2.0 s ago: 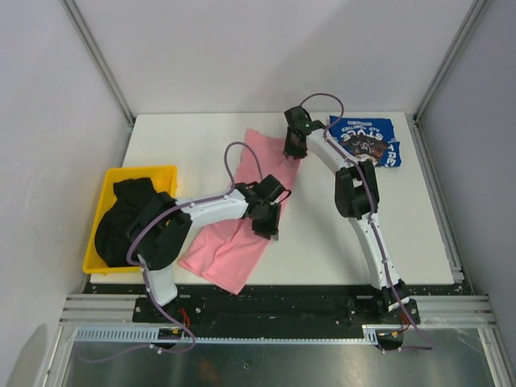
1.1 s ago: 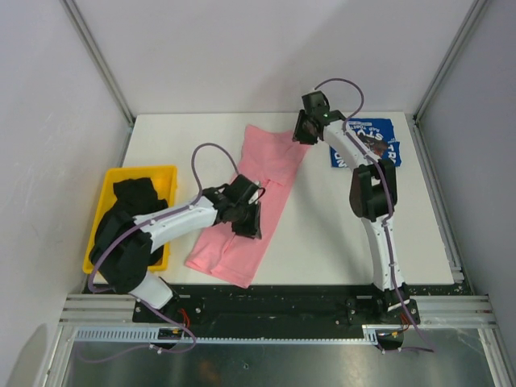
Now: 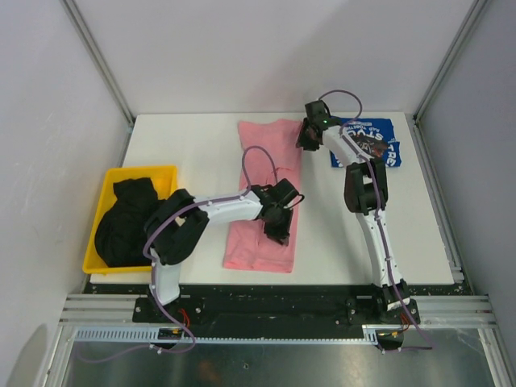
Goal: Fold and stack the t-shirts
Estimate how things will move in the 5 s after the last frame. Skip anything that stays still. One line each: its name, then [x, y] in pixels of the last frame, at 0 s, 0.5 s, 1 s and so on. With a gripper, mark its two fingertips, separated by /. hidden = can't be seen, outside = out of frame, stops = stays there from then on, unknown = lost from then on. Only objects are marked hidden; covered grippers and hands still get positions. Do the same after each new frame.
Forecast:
robot's left gripper: [284, 244]/[287, 244] [271, 219]/[279, 219] [229, 252]/[235, 250] [225, 255]/[230, 253] [232, 249]/[236, 247] [236, 256]/[239, 255] stops
robot's right gripper: [299, 147]/[305, 149] [308, 151]/[318, 155] [300, 253]/[309, 255] [292, 265]/[300, 267] [280, 257]/[288, 257] [280, 265]/[288, 263] [280, 269]/[288, 267] [286, 270]/[289, 269] [287, 269]/[291, 268] stops

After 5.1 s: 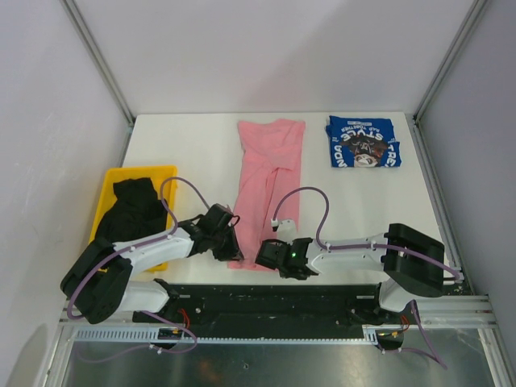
robot's left gripper: [240, 258]/[242, 257] [240, 258]/[242, 257] [240, 258]/[242, 257] [239, 258]/[242, 257] [239, 262]/[243, 261] [252, 258]/[255, 258] [257, 265]/[260, 265] [257, 266]/[260, 266] [236, 258]/[243, 256] [229, 269]/[236, 267] [233, 270]/[237, 269]
robot's right gripper: [289, 267]/[290, 267] [291, 267]/[291, 267] [294, 265]/[294, 265] [299, 269]/[299, 269] [293, 256]/[297, 255] [299, 261]/[305, 262] [293, 266]/[300, 268] [296, 269]/[296, 269] [302, 273]/[302, 273] stops

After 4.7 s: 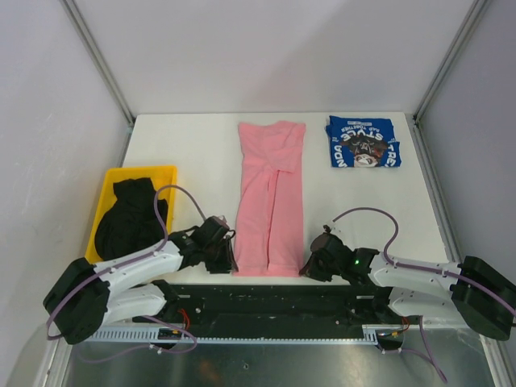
pink t-shirt: [271, 199] [271, 201] [271, 202] [272, 192] [272, 180] [272, 176] stops
robot's left gripper: [230, 270]/[236, 269] [235, 271]/[235, 271] [239, 274]/[239, 274] [248, 226]/[248, 226] [252, 190]/[252, 190] [251, 174]/[251, 174] [249, 173]/[249, 173] [247, 171]/[247, 171] [237, 169]/[243, 166] [254, 183]/[254, 183] [251, 170]/[251, 170]
robot's right gripper: [301, 273]/[301, 273] [302, 274]/[302, 274] [302, 280]/[302, 280] [302, 239]/[302, 239] [295, 194]/[295, 194] [299, 178]/[299, 178] [300, 176]/[300, 176] [300, 174]/[300, 174] [299, 170]/[304, 173] [282, 182]/[283, 182] [275, 174]/[276, 174]

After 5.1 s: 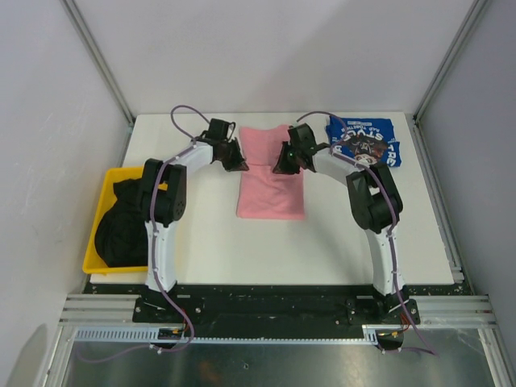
robot's left gripper: [248, 169]/[248, 169] [246, 170]/[246, 170] [241, 170]/[241, 170] [236, 176]/[236, 176] [228, 205]/[230, 204] [227, 212]/[229, 212] [228, 211]/[229, 211] [229, 212]/[231, 211] [233, 218]/[236, 217] [236, 217]/[239, 216] [241, 215]/[242, 214]
robot's right gripper: [275, 171]/[276, 172] [283, 168]/[284, 168] [290, 165]/[292, 165] [294, 172]/[296, 173] [295, 174]/[299, 175] [301, 213]/[307, 215] [299, 211]/[305, 213] [297, 215]/[304, 217] stops

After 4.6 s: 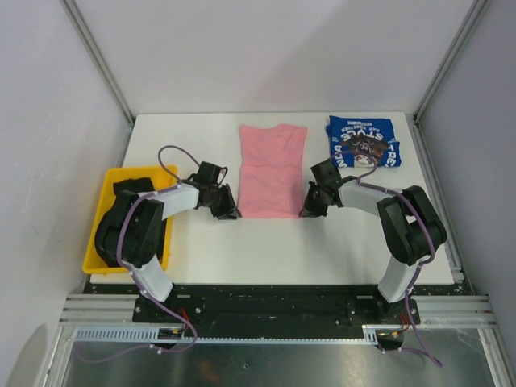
pink t-shirt: [272, 171] [272, 171] [272, 171] [272, 171] [272, 171] [271, 173] [271, 191] [272, 207] [274, 203] [274, 194] [274, 184]
robot's left gripper: [237, 217]/[240, 216] [242, 214]/[242, 214] [235, 207]/[235, 207] [236, 213]/[241, 211] [239, 215]/[244, 213] [243, 214]/[243, 214] [236, 241]/[236, 241] [238, 254]/[238, 254] [239, 239]/[239, 239] [244, 177]/[244, 177] [243, 154]/[243, 154]
robot's right gripper: [302, 215]/[302, 215] [301, 214]/[301, 214] [302, 214]/[302, 214] [302, 213]/[302, 213] [302, 213]/[302, 213] [302, 214]/[302, 214] [305, 242]/[305, 242] [307, 253]/[307, 253] [311, 241]/[311, 241] [310, 186]/[310, 186] [305, 155]/[305, 155]

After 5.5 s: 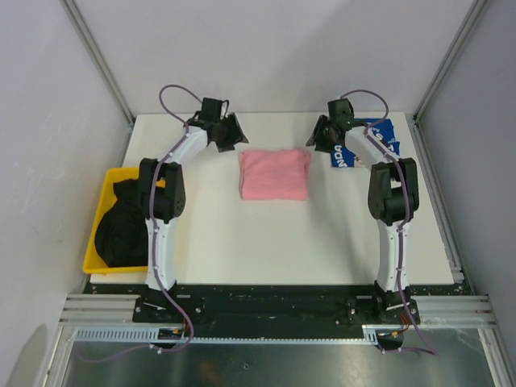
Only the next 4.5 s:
pink t-shirt: [274, 175] [274, 175] [274, 175] [274, 175] [274, 175] [273, 175] [267, 181] [255, 192] [250, 198] [248, 200]
robot's left gripper: [236, 148]/[247, 142] [250, 156]/[250, 156] [245, 165]/[246, 165] [235, 192]/[244, 187] [244, 193]/[249, 190] [244, 197]/[245, 196] [236, 200]/[236, 200] [226, 216]/[226, 216] [223, 222]/[223, 222] [216, 226]/[216, 226]
robot's right gripper: [307, 145]/[315, 149] [300, 150]/[302, 151] [302, 154]/[303, 155] [302, 146]/[306, 148] [309, 140]/[314, 142] [316, 144]/[321, 146] [326, 145]/[330, 147] [333, 156]/[339, 157] [333, 163]/[338, 164] [330, 168]/[330, 168]

